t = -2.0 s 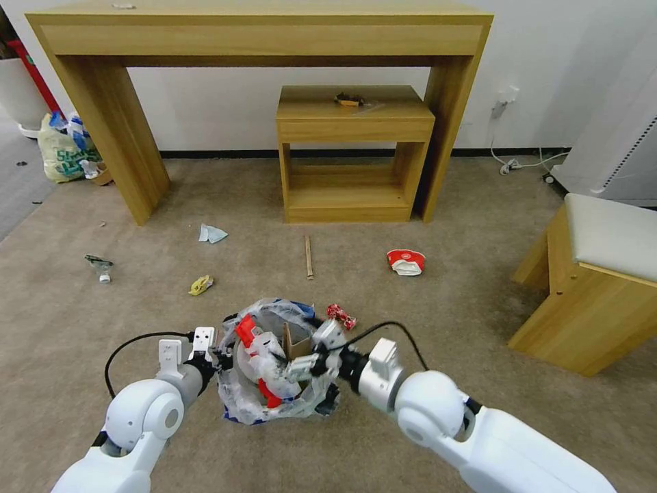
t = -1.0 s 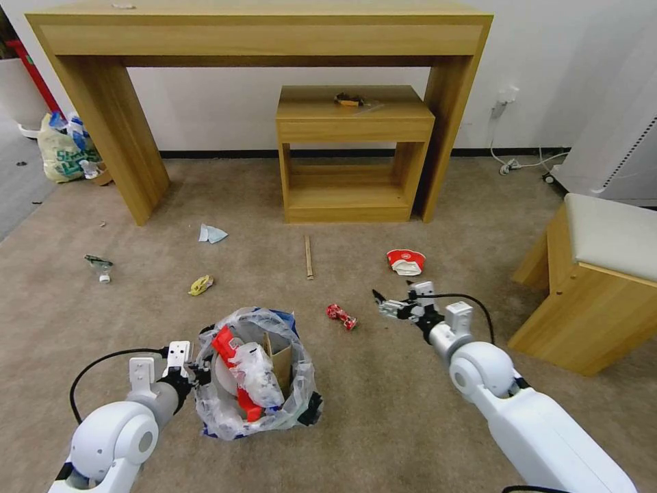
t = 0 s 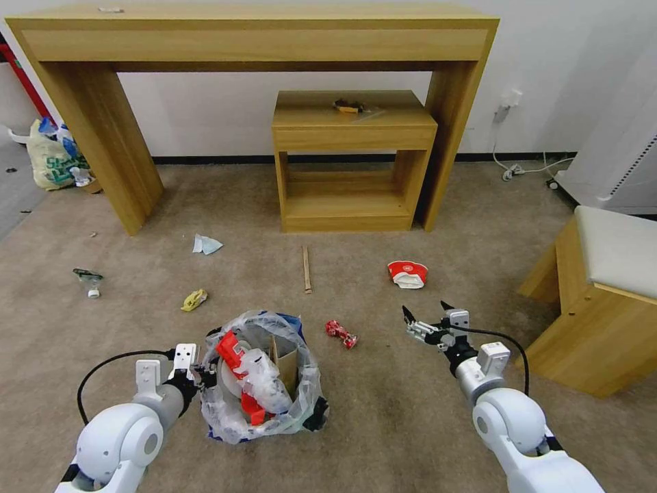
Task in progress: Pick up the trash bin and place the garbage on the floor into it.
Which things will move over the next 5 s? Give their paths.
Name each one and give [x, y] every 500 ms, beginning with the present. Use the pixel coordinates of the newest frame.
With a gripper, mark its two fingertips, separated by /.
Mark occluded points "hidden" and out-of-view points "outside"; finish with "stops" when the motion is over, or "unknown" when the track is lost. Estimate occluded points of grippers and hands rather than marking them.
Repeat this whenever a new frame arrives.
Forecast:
crushed red can: [341, 334] [342, 348] [342, 364] [343, 373] [343, 373] [343, 373] [343, 373] [337, 376] [338, 372] stops
flattened red and white paper cup: [408, 274] [411, 285] [413, 295] [415, 301] stops
flat wooden stick: [306, 269] [306, 279] [305, 289] [305, 295] stops
robot's right gripper: [444, 302]/[406, 306] [438, 307]/[400, 312] [425, 314]/[388, 320] [398, 339]/[368, 353] [370, 362]/[343, 380] [365, 371]/[339, 389] [360, 375]/[342, 387] [351, 377]/[345, 381] [351, 375]/[351, 375] [361, 353]/[351, 359] [358, 351]/[332, 358]

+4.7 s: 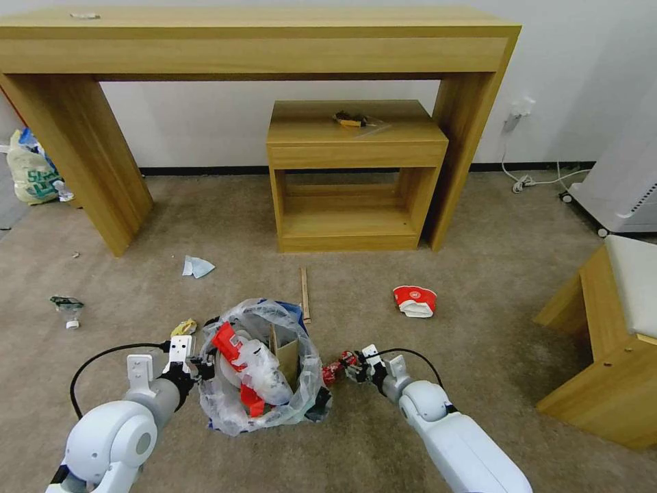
crushed red can: [340, 367] [339, 367] [337, 368] [337, 369] [336, 369] [333, 368] [337, 365] [347, 365] [342, 323] [338, 282] [318, 273]
robot's left gripper: [218, 350]/[218, 350] [217, 350]/[218, 350] [219, 351]/[220, 351] [220, 353]/[221, 353] [222, 353]/[222, 353] [223, 353]/[224, 353] [224, 353]/[224, 353] [225, 352]/[226, 352] [227, 351]/[227, 351] [227, 353]/[227, 353] [231, 340]/[231, 340]
robot's right gripper: [358, 352]/[342, 361] [363, 344]/[334, 352] [363, 355]/[332, 347] [354, 364]/[325, 346] [349, 368]/[323, 346] [343, 367]/[324, 350] [339, 361]/[334, 357] [353, 359]/[348, 356] [362, 325]/[357, 323] [366, 263]/[360, 264] [305, 265]/[299, 269]

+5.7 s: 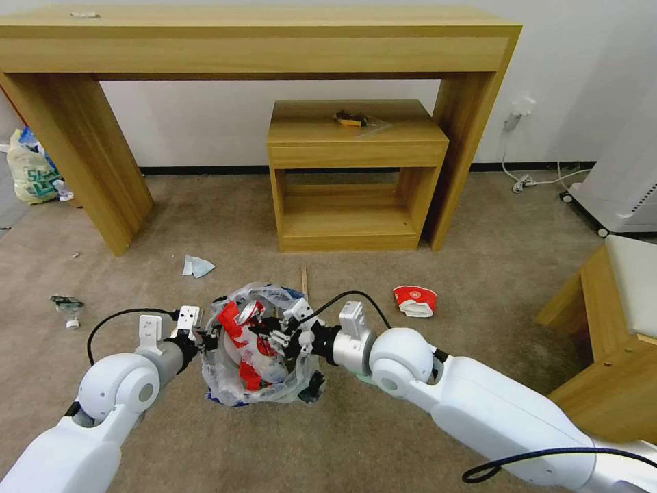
trash bin with plastic liner: [262, 345] [266, 342] [268, 344] [268, 344] [269, 343] [267, 349] [267, 353] [269, 357] [271, 358] [273, 362] [274, 364]
crushed red can: [258, 328] [263, 324] [268, 310] [265, 314] [263, 317] [259, 322] [259, 327] [262, 330] [264, 332] [265, 335] [267, 338]
flattened red and white paper cup: [415, 301] [415, 301] [415, 301] [415, 301] [415, 301] [415, 301] [415, 301] [415, 303] [420, 315] [424, 332] [428, 350]
flat wooden stick: [305, 295] [305, 295] [305, 295] [305, 295] [305, 295] [305, 295] [305, 295] [305, 297] [305, 309] hidden hidden
robot's left gripper: [223, 327]/[223, 327] [227, 325]/[227, 325] [229, 327]/[229, 327] [228, 326]/[228, 326] [229, 327]/[229, 327] [224, 333]/[224, 333] [222, 337]/[223, 337] [228, 339]/[228, 339] [229, 341]/[229, 341] [230, 344]/[231, 344] [231, 347]/[231, 347]
robot's right gripper: [258, 322]/[253, 327] [267, 314]/[245, 335] [278, 301]/[244, 328] [260, 304]/[225, 331] [290, 276]/[254, 297] [366, 255]/[329, 269] [450, 280]/[410, 283] [471, 307]/[429, 304] stops

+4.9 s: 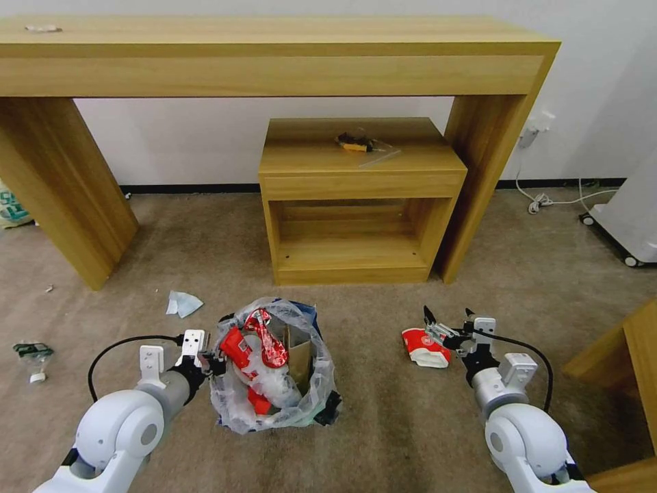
trash bin with plastic liner: [274, 365] [275, 364] [276, 362] [275, 362] [274, 361] [274, 360] [274, 359] [275, 356] [275, 353] stops
flattened red and white paper cup: [427, 347] [430, 360] [431, 365] [431, 365] [431, 361] [430, 356] [429, 350] [395, 311] [353, 263] [293, 267] [260, 301]
robot's left gripper: [231, 347]/[231, 347] [232, 347]/[232, 347] [231, 345]/[231, 345] [231, 344]/[231, 344] [229, 343]/[229, 343] [229, 343]/[229, 343] [230, 342]/[230, 342] [234, 342]/[234, 342] [233, 337]/[233, 337] [235, 334]/[235, 334] [234, 331]/[234, 331]
robot's right gripper: [468, 310]/[427, 307] [488, 315]/[446, 318] [486, 346]/[453, 363] [464, 359]/[441, 386] [452, 364]/[432, 387] [446, 370]/[437, 380] [440, 363]/[440, 364] [439, 336]/[439, 336] [375, 274]/[375, 274] [312, 279]/[312, 279] [283, 322]/[283, 322]

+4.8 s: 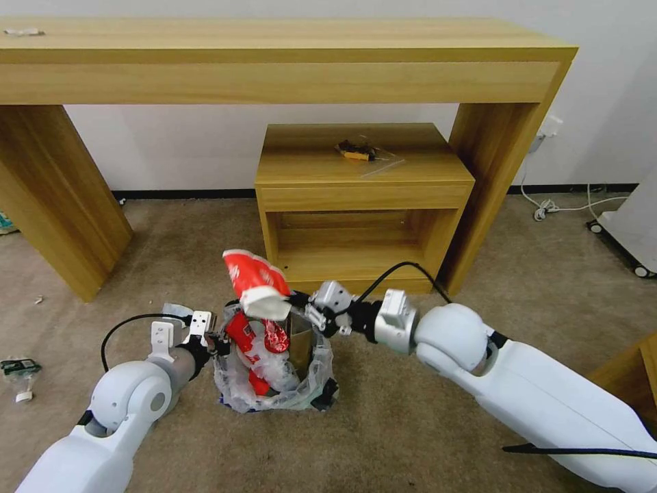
crushed red can: [270, 326] [269, 326] [267, 328] [265, 330] [263, 332] [260, 334] stops
flattened red and white paper cup: [258, 285] [263, 327] [267, 325] [267, 329] [264, 337] [261, 346] stops
flat wooden stick: hidden hidden hidden hidden hidden hidden hidden hidden [350, 356] [373, 356] [380, 356]
robot's left gripper: [236, 331]/[236, 331] [235, 331]/[236, 331] [235, 330]/[236, 330] [234, 330]/[234, 330] [229, 332]/[229, 332] [225, 337]/[225, 337] stops
robot's right gripper: [285, 299]/[285, 300] [290, 336]/[290, 336] [296, 338]/[296, 339] [308, 309]/[296, 333] [343, 272]/[312, 305] [419, 274]/[379, 285] [431, 285]/[390, 292] [418, 290]/[377, 298] [404, 299]/[364, 309] [398, 306]/[358, 316] [412, 326]/[376, 329]

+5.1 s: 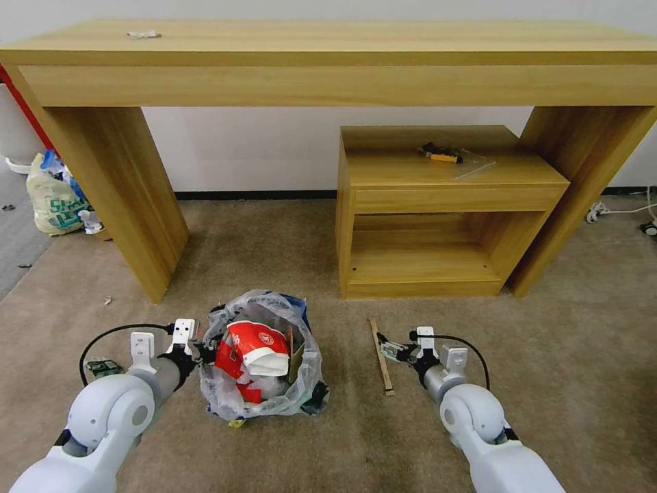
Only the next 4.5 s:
robot's right gripper: [414, 333]/[379, 334] [407, 359]/[375, 357] [402, 367]/[374, 363] [398, 371]/[377, 367] [398, 373]/[379, 369] [398, 373]/[378, 370] [398, 373]/[378, 370] [398, 373]/[378, 370] [416, 363]/[383, 358] [409, 364]/[376, 360]

